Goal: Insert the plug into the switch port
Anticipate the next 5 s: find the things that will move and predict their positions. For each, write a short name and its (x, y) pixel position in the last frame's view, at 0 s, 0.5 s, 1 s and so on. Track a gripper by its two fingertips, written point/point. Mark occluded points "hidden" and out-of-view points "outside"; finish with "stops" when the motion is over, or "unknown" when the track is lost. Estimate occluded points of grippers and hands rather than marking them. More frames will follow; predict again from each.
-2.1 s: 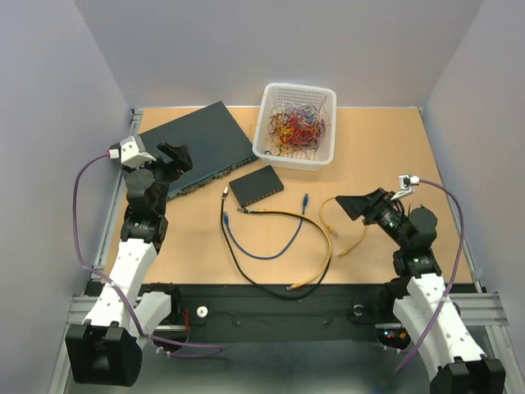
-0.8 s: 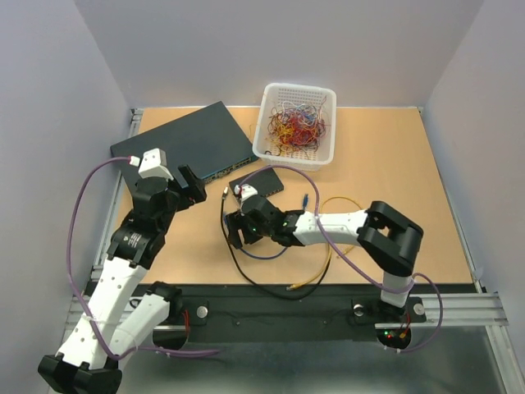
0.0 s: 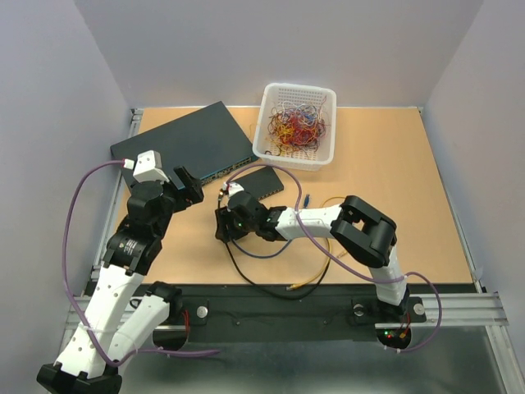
robot's left gripper: (172, 189)/(199, 180) (171, 189)/(199, 180) (171, 189)/(199, 180) (171, 189)/(199, 180) (173, 188)/(199, 179) (192, 197)/(213, 188) (198, 188)/(216, 179) (201, 186)/(216, 179) (206, 193)/(219, 188) (214, 193)/(216, 192) (222, 187)/(224, 186)
robot's right gripper: (216, 234)/(228, 229) (210, 239)/(222, 232) (211, 239)/(223, 232) (212, 240)/(222, 235) (220, 239)/(220, 239) (236, 238)/(236, 238) (233, 243)/(233, 243) (236, 244)/(236, 244) (235, 243)/(235, 243) (234, 241)/(234, 241) (238, 231)/(259, 213)

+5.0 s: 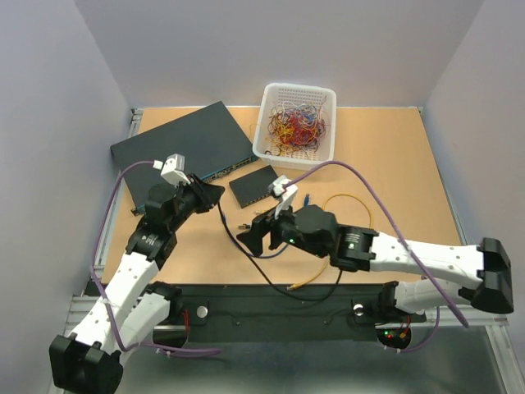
black ethernet cable: (283, 251) (277, 256) (275, 260) (275, 260) (275, 260) (275, 261) (280, 263) (287, 268) (290, 265) (291, 261) (292, 260)
robot's left gripper: (220, 188)/(223, 187) (230, 182)/(231, 183) (229, 192)/(230, 194) (228, 194)/(229, 196) (228, 195)/(229, 196) (226, 193)/(226, 194) (226, 190)/(232, 195) (216, 181)/(226, 177) (220, 166)/(232, 163) (233, 167)/(242, 165) (236, 173)/(244, 172)
robot's right gripper: (237, 233)/(258, 216) (246, 221)/(254, 209) (234, 224)/(234, 213) (227, 216)/(226, 207) (220, 212)/(219, 205) (217, 209)/(217, 208) (235, 212)/(235, 212) (257, 210)/(258, 210) (259, 220)/(260, 220) (258, 216)/(259, 215) (260, 215)/(261, 214)

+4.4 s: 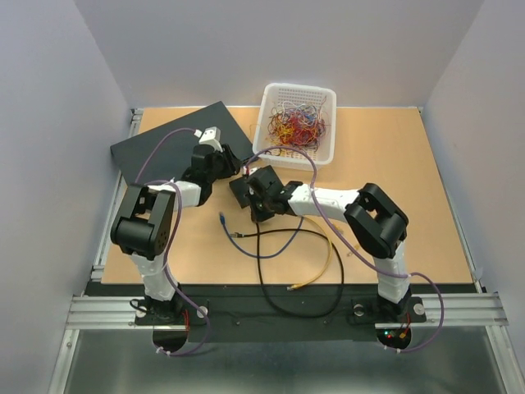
small black network switch: (256, 185) (256, 187) (257, 188) (256, 188) (256, 188) (255, 189) (254, 187) (252, 185) (252, 185) (250, 198) (254, 203)
robot's left gripper: (232, 163)/(241, 162) (234, 173)/(243, 172) (238, 177)/(246, 175) (237, 178)/(246, 176) (236, 179)/(244, 177) (236, 179)/(243, 178) (236, 177)/(244, 176) (235, 176)/(242, 175) (237, 176)/(243, 175) (232, 193)/(238, 191) (240, 197)/(245, 196)
robot's right gripper: (256, 217)/(257, 217) (260, 215)/(261, 214) (259, 216)/(260, 215) (260, 219)/(261, 219) (257, 219)/(258, 218) (258, 217)/(259, 217) (259, 213)/(260, 212) (254, 213)/(256, 213) (252, 214)/(254, 214) (252, 229)/(254, 229) (260, 233)/(262, 232)

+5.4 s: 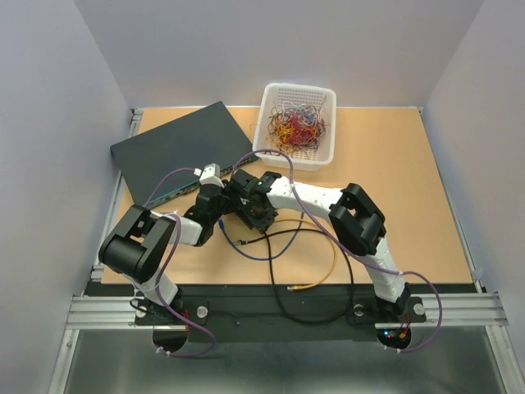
small black network switch: (255, 203) (258, 208) (261, 213) (259, 214) (249, 209) (237, 205) (231, 201) (235, 197) stops
robot's left gripper: (239, 198)/(244, 196) (241, 198)/(245, 196) (245, 208)/(249, 208) (246, 208)/(249, 208) (237, 212)/(251, 209) (213, 217)/(234, 210) (210, 207)/(231, 200) (215, 200)/(237, 194) (212, 193)/(234, 186) (205, 193)/(228, 185) (207, 191)/(229, 184)
robot's right gripper: (263, 229)/(265, 228) (267, 227)/(268, 225) (276, 230)/(276, 228) (273, 230)/(274, 229) (268, 228)/(269, 227) (248, 225)/(249, 223) (242, 221)/(243, 220) (236, 222)/(243, 212) (253, 211)/(271, 192) (273, 221)/(287, 204) (275, 214)/(288, 200)

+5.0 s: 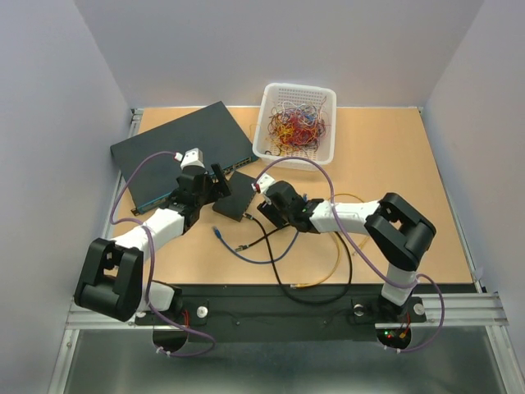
thick yellow ethernet cable: (316, 247) (316, 247) (308, 254) (307, 256) (307, 258) (307, 258) (299, 261) (292, 263) stops
robot's left gripper: (207, 191)/(229, 184) (207, 193)/(230, 187) (207, 196)/(229, 190) (211, 195)/(231, 190) (244, 190)/(259, 190) (265, 198)/(276, 199) (277, 199)/(277, 199) stops
robot's right gripper: (275, 214)/(288, 200) (272, 215)/(280, 206) (273, 212)/(275, 210) (275, 216)/(277, 214) (269, 206)/(271, 204) (270, 209)/(272, 206) (273, 210)/(276, 207) (281, 197)/(295, 185) (275, 212)/(285, 202) (272, 217)/(281, 209) (271, 211)/(276, 206)

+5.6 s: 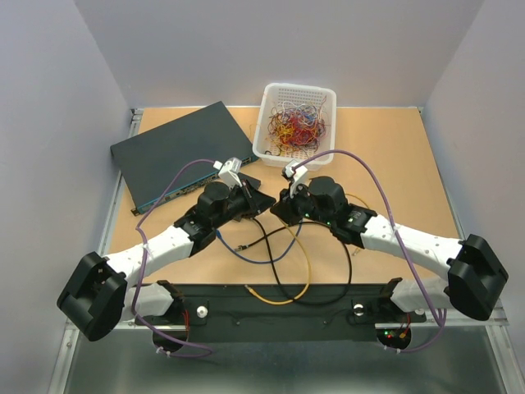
thick yellow ethernet cable: (288, 264) (288, 264) (288, 264) (289, 265) (288, 263) (280, 257) (276, 255) (276, 257) (274, 259) (271, 260) (268, 261)
robot's left gripper: (274, 199)/(274, 199) (274, 199)/(275, 199) (274, 198)/(275, 198) (262, 196)/(276, 193) (224, 187)/(240, 180) (218, 191)/(235, 185) (226, 187)/(241, 182) stops
robot's right gripper: (270, 208)/(273, 206) (271, 213)/(276, 208) (273, 210)/(275, 208) (275, 215)/(277, 213) (276, 211)/(278, 210) (265, 209)/(267, 208) (255, 212)/(257, 210) (255, 214)/(257, 213) (258, 218)/(260, 216) (248, 216)/(250, 214) (257, 219)/(259, 218)

